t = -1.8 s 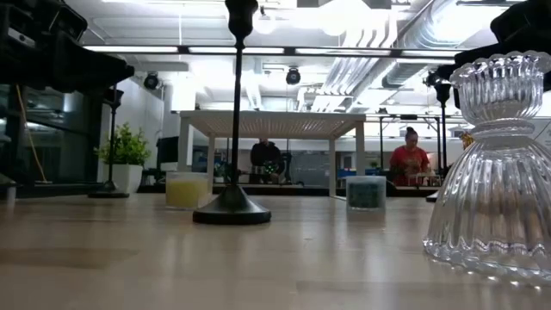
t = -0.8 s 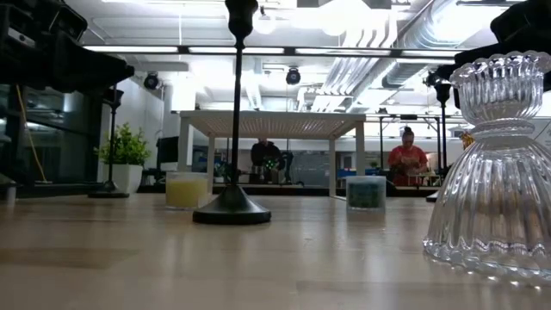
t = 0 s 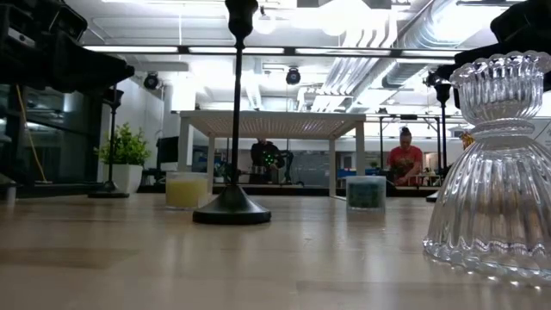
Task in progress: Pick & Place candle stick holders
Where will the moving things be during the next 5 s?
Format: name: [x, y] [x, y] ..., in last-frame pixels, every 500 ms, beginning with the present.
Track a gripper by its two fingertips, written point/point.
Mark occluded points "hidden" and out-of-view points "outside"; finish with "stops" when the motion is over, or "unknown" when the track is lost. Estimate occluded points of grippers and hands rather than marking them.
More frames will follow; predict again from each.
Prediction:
robot's right gripper: [455, 57]/[440, 68] [455, 57]/[440, 68] [455, 57]/[440, 68] [455, 57]/[440, 68] [455, 57]/[440, 68] [455, 57]/[440, 68] [455, 57]/[440, 68] [455, 57]/[440, 68] [455, 57]/[440, 68] [455, 58]/[439, 66] [443, 65]/[432, 74]

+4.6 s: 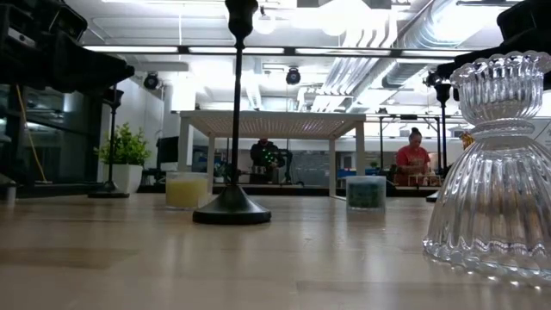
green candle in glass holder: [366, 193] [366, 193] [366, 193] [366, 193] [366, 193] [366, 193] [366, 193] [366, 193] [366, 189] [367, 182] [368, 174]
robot's right gripper: [455, 58]/[439, 66] [436, 69]/[427, 78] [428, 94]/[423, 104] [423, 98]/[417, 107] [409, 94]/[401, 104] [374, 125]/[384, 139] [379, 155]/[395, 164] [375, 176]/[393, 183] [379, 179]/[393, 184] [386, 183]/[390, 184] [387, 177]/[387, 177]

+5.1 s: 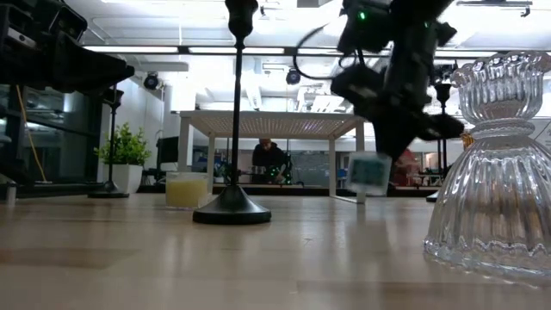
green candle in glass holder: [368, 173] [343, 76] [333, 68] [323, 68] [307, 75] [305, 90] [316, 109] [318, 117] hidden hidden hidden
robot's right gripper: [383, 165]/[383, 165] [354, 76]/[354, 76] [336, 62]/[336, 62] [333, 64]/[333, 64] [314, 74]/[314, 74] [322, 96]/[322, 96] [326, 109]/[326, 109] [327, 115]/[327, 115] stops

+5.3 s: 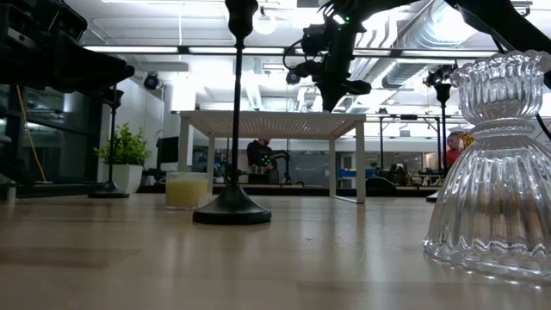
robot's right gripper: [326, 116]/[326, 116] [325, 115]/[326, 116] [321, 113]/[327, 116] [329, 84]/[336, 87] [334, 46]/[338, 51] [372, 37]/[376, 45] [491, 34]/[495, 44] outside outside outside outside

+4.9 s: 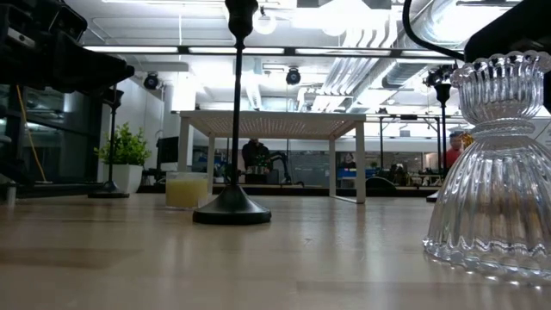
purple candle in glass holder: hidden hidden hidden hidden hidden [458, 34] [365, 23] [305, 24] [275, 46] [272, 79] [275, 98]
robot's right gripper: outside outside outside outside outside [485, 30]/[486, 30] [376, 16]/[376, 16] [314, 22]/[314, 22] [288, 59]/[288, 59] [285, 79]/[285, 80] [286, 104]/[286, 104]

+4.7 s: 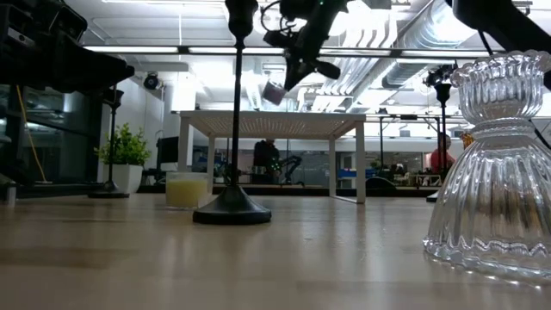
purple candle in glass holder: [274, 93] [276, 101] [278, 109] [279, 113] [282, 115] stops
robot's right gripper: [286, 91]/[286, 91] [291, 106]/[291, 106] [291, 109]/[291, 109] [291, 109]/[291, 109] [293, 110]/[293, 110] [292, 110]/[294, 111] [286, 97]/[288, 98] [289, 88]/[289, 89] [288, 95]/[288, 95] [294, 101]/[294, 101] [290, 109]/[290, 109]

